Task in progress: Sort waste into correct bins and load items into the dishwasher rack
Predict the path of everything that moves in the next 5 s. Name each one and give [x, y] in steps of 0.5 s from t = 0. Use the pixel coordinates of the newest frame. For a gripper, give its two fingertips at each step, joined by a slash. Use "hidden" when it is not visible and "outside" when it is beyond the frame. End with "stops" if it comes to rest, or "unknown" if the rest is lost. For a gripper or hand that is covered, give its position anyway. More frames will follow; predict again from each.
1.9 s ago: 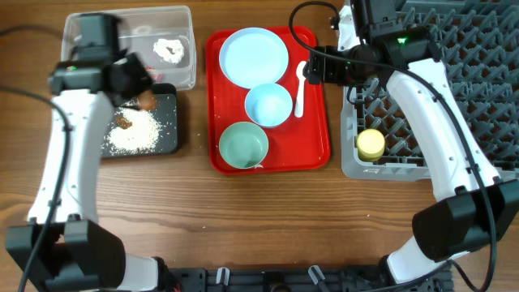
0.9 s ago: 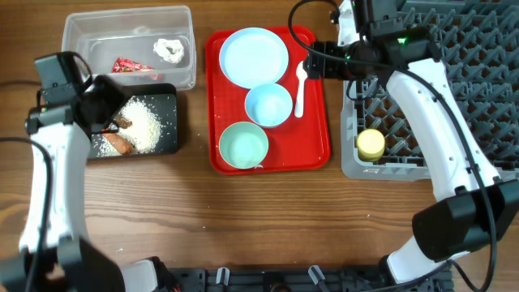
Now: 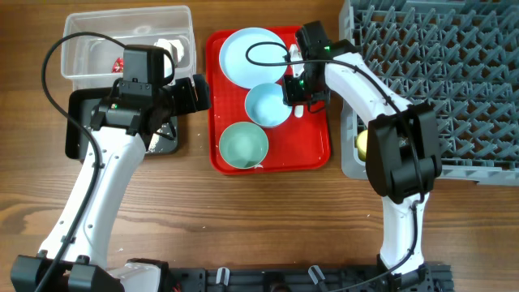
light blue bowl: [268, 105] [318, 39] hidden [393, 11] [378, 25] [378, 20] [380, 15] hidden [388, 17] [379, 18] [354, 18]
robot's right gripper: [286, 102]/[292, 102] [326, 60]/[326, 60] outside [407, 0]/outside [375, 18]/[402, 2] outside [355, 30]/[388, 16] [341, 17]/[384, 11] outside [383, 15]/[387, 15] [352, 28]/[360, 27]

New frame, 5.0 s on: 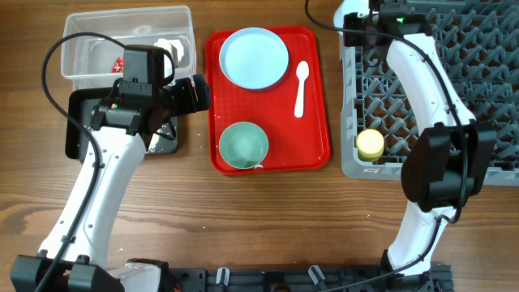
green bowl: [243, 144] [243, 144] [243, 144] [243, 144] [243, 144] [252, 127] [402, 24] [402, 63] [381, 79] [374, 84] [372, 85]
robot's right gripper: [352, 28]/[360, 27] [353, 28]/[369, 28] [308, 36]/[330, 31] [253, 133]/[275, 132] [263, 140]/[269, 140] [277, 126]/[277, 126] [418, 28]/[418, 28] [409, 53]/[410, 53] [375, 68]/[388, 51] [361, 48]/[381, 26] [309, 60]/[340, 38]

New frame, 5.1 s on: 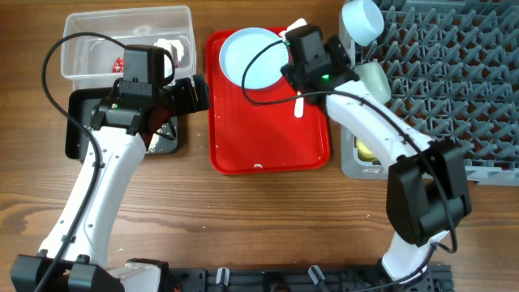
light blue plate: [254, 58] [254, 58] [253, 58] [247, 58] [241, 61] [240, 64] [249, 58] [326, 29] [404, 10] [422, 16] [414, 21]
robot's right gripper: [298, 67]/[331, 48] [277, 54]/[294, 58] [282, 72]/[290, 77] [280, 78]/[284, 82] [270, 66]/[286, 77] [272, 77]/[272, 77] [282, 69]/[283, 69] [369, 9]/[369, 9] outside [451, 1]/[451, 1] [428, 8]/outside

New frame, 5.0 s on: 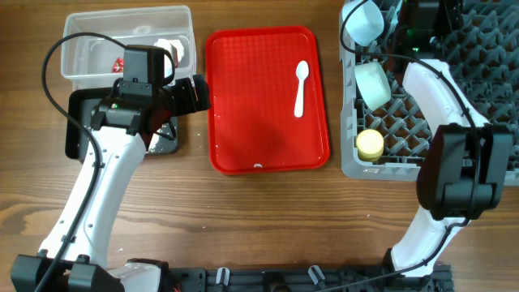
robot's right gripper: [428, 8]/outside [299, 31]/[325, 23] [271, 79]/[305, 74] [287, 85]/[307, 85] [299, 84]/[303, 84] [300, 86]/[304, 86] [305, 48]/[312, 47] [291, 81]/[306, 78] [291, 86]/[304, 82] [297, 86]/[301, 85] [300, 76]/[301, 76]

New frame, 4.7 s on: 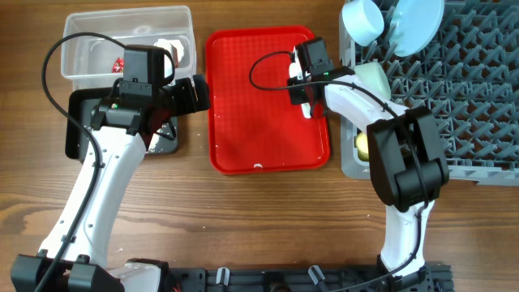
white plastic spoon: [300, 90] [301, 91] [301, 91] [301, 90] [302, 87] [305, 91] [308, 92] [347, 94] [403, 98] [406, 102] [410, 106]
robot's right gripper: [299, 89]/[302, 88] [297, 66]/[305, 64] [296, 92]/[307, 90] [295, 82]/[306, 81] [296, 70]/[310, 69] [298, 72]/[307, 71] [291, 87]/[301, 86] [332, 66]/[344, 66] [398, 66]/[411, 65] [401, 69]/[412, 67] [398, 67]/[435, 65]

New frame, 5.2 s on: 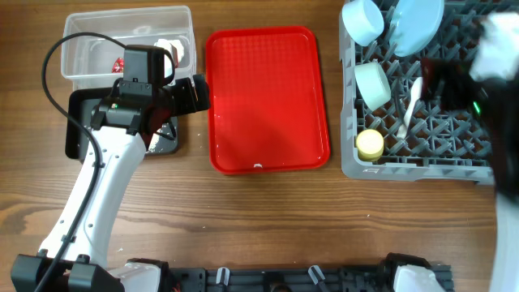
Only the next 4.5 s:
robot's left gripper: [168, 95]/[207, 88] [168, 95]/[207, 88] [168, 95]/[207, 88] [168, 95]/[207, 88] [168, 95]/[207, 88] [163, 92]/[203, 86] [129, 136]/[170, 130] [124, 154]/[164, 148] stops
robot's right gripper: [424, 61]/[482, 58] [464, 166]/outside [411, 125]/[471, 122] [365, 150]/[412, 140] [362, 153]/[407, 144] stops

